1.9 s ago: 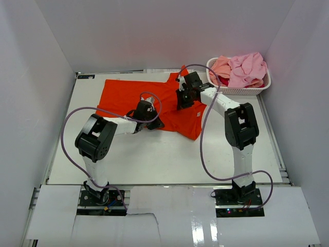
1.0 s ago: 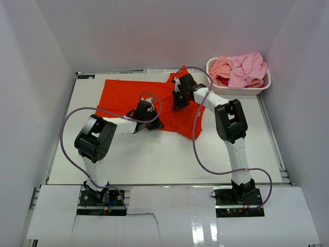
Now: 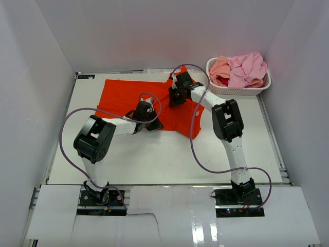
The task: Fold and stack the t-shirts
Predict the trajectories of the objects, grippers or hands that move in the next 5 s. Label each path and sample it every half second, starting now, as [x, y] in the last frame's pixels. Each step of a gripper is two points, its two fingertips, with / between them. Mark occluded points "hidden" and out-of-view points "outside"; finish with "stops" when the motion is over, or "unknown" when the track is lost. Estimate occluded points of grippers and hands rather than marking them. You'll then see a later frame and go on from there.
robot's right gripper: [170, 106]/[172, 105] [177, 106]/[186, 103] [191, 133]/[201, 131] [190, 135]/[198, 134] [189, 135]/[195, 135] [192, 136]/[193, 136] [197, 137]/[197, 137] [203, 137]/[203, 137] [208, 134]/[208, 134] [206, 133]/[208, 133] [201, 130]/[213, 130]

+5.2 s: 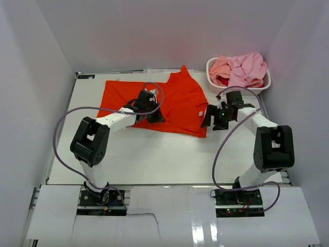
orange-red t-shirt: [156, 104] [156, 104] [156, 104] [156, 104] [156, 104] [156, 106] [156, 108] [156, 115] [155, 120] stops
robot's left gripper: [164, 121]/[164, 121] [106, 110]/[108, 107] [96, 117]/[99, 112] [94, 126]/[97, 120] [96, 125]/[98, 120] [99, 122]/[99, 122] [96, 125]/[96, 125] [94, 134]/[94, 134] [93, 142]/[93, 142] [91, 143]/[94, 140] [84, 142]/[90, 134]
robot's right gripper: [201, 127]/[212, 129] [196, 129]/[205, 133] [197, 132]/[203, 135] [201, 134]/[204, 135] [202, 135]/[203, 135] [202, 135]/[204, 135] [206, 136]/[206, 136] [207, 146]/[207, 146] [211, 149]/[211, 149] [209, 152]/[219, 152] [210, 145]/[222, 145]

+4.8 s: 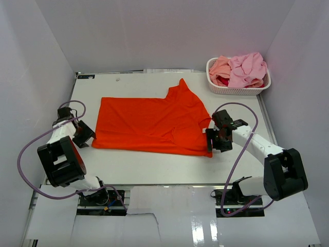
robot's left gripper: [88, 145]/[95, 138] [81, 127]/[87, 119] [91, 110]/[95, 103] [97, 101]/[102, 95] [99, 99]/[103, 93] [99, 98]/[103, 92] [99, 98]/[103, 92] [99, 99]/[103, 93] [99, 99]/[103, 93] [99, 96]/[102, 92] [100, 100]/[103, 95]
robot's right gripper: [209, 152]/[221, 151] [205, 127]/[217, 126] [178, 96]/[191, 94] [177, 87]/[188, 86] [175, 79]/[185, 79] [179, 75]/[188, 76] [180, 78]/[185, 78] [181, 78]/[184, 78] [182, 79]/[182, 79] [181, 82]/[181, 82] [181, 83]/[181, 83]

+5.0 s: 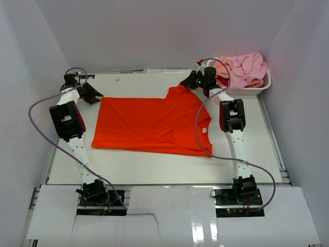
robot's left gripper: [100, 100]/[103, 95] [102, 99]/[103, 97] [104, 97]/[104, 97] [103, 97]/[103, 97] [101, 92]/[101, 92] [102, 98]/[102, 98] [100, 95]/[100, 95] [99, 100]/[99, 100] [97, 98]/[97, 98] [96, 102]/[96, 102] [96, 105]/[96, 105]
robot's right gripper: [181, 83]/[181, 83] [181, 83]/[181, 83] [182, 81]/[182, 81] [188, 68]/[188, 68] [188, 77]/[188, 77] [189, 80]/[189, 80] [190, 82]/[190, 82] [191, 86]/[191, 86] [192, 90]/[192, 90] [194, 92]/[194, 92] [195, 98]/[195, 98]

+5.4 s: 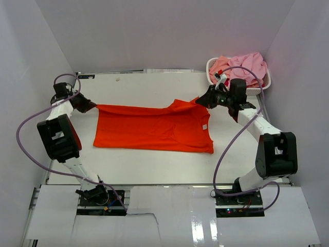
robot's left gripper: [96, 105]/[96, 105] [96, 110]/[96, 110] [99, 119]/[99, 119] [102, 125]/[102, 125] [99, 124]/[99, 124] [94, 125]/[94, 125] [95, 126]/[95, 126] [90, 128]/[92, 123] [85, 107]/[88, 101] [100, 104]/[103, 99] [104, 105]/[107, 100]
robot's right gripper: [196, 101]/[196, 101] [197, 109]/[197, 109] [198, 120]/[198, 120] [199, 126]/[199, 126] [200, 131]/[200, 131] [200, 137]/[200, 137] [200, 139]/[201, 139] [199, 136]/[207, 135] [194, 112]/[207, 111] [196, 106]/[204, 107] [195, 106]/[201, 107]

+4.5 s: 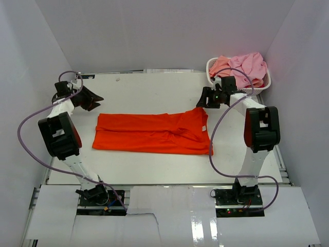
robot's left gripper: [100, 104]/[103, 99] [104, 105]/[107, 100] [103, 104]/[107, 99] [103, 105]/[107, 100] [103, 112]/[107, 107] [102, 116]/[105, 111] [101, 116]/[104, 111] [102, 113]/[104, 110] [101, 115]/[104, 111] [96, 115]/[100, 111] [101, 115]/[104, 111]
robot's right gripper: [196, 106]/[204, 107] [195, 106]/[201, 107] [196, 107]/[202, 107] [197, 107]/[201, 108] [197, 110]/[198, 110] stops

